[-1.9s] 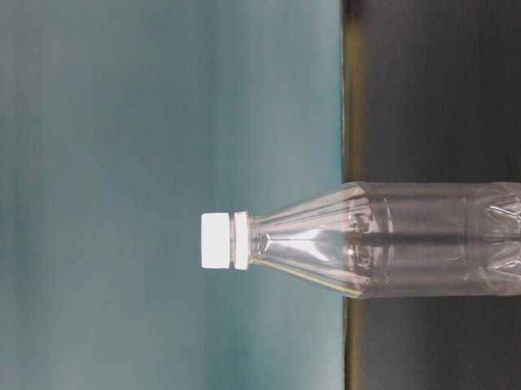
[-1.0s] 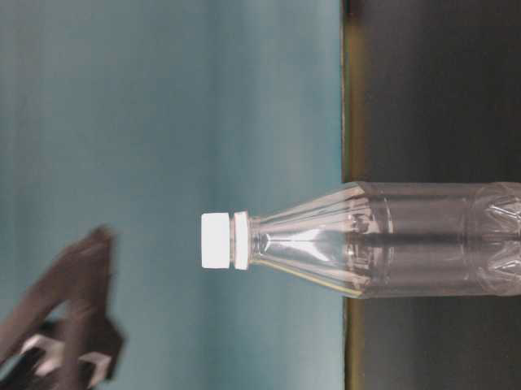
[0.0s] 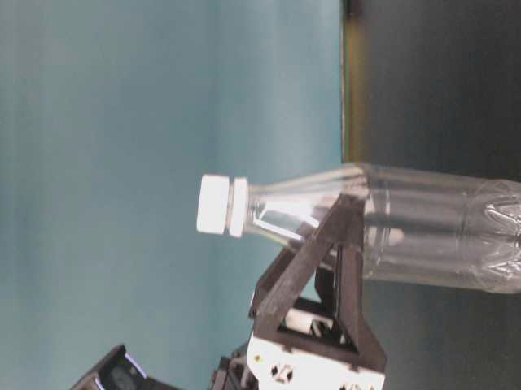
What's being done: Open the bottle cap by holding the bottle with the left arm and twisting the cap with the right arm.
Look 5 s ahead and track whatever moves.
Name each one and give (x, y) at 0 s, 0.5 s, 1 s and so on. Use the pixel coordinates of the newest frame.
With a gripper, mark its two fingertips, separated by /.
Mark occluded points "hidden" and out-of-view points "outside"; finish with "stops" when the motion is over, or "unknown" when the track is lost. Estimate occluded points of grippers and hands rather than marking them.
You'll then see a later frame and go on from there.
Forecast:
clear plastic bottle: (380, 223) (381, 221) (381, 223) (380, 245) (381, 248) (381, 248) (381, 243) (381, 241) stops
white bottle cap: (213, 204) (214, 200) (215, 203) (215, 249) (216, 250) (216, 249) (216, 244) (216, 241) (216, 241) (216, 238) (216, 236)
left gripper: outside outside outside outside outside outside (145, 195)/(96, 274) (183, 201)/(146, 284) (222, 213)/(203, 277) (225, 222)/(217, 256) (218, 235)/(217, 238)
right gripper: (353, 197)/(313, 223) (370, 193)/(331, 212) (388, 192)/(349, 206) (481, 218)/(421, 242) (494, 223)/(434, 252) (497, 225)/(445, 245) (498, 218)/(450, 230) (499, 214)/(453, 223) stops

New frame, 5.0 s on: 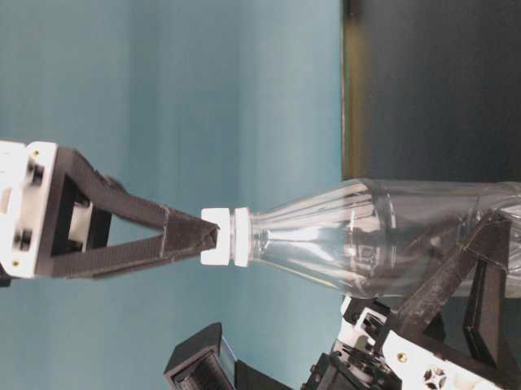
white bottle cap: (216, 236) (215, 237) (215, 236) (215, 237) (215, 238) (215, 236) (215, 235) (215, 234) (215, 232) (214, 227) (213, 225)
left gripper: (218, 236)/(217, 236) (215, 250)/(218, 225) (214, 249)/(220, 224) (176, 203)/(163, 223) (155, 171)/(128, 230) (191, 188)/(170, 263) (216, 203)/(201, 271) (219, 217)/(211, 247) (214, 233)/(213, 226) (212, 235)/(215, 213) (211, 231)/(218, 199)

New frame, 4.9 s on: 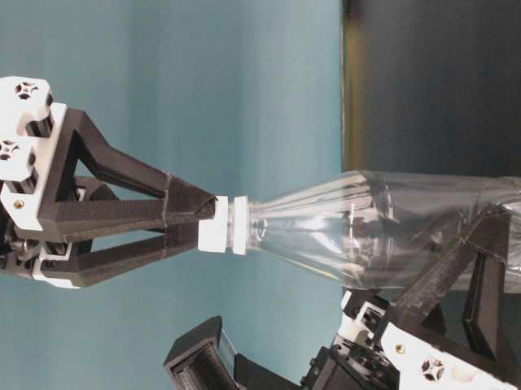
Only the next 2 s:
left gripper: (211, 235)/(216, 206) (210, 219)/(224, 175) (200, 207)/(207, 164) (169, 172)/(170, 135) (139, 138)/(133, 106)

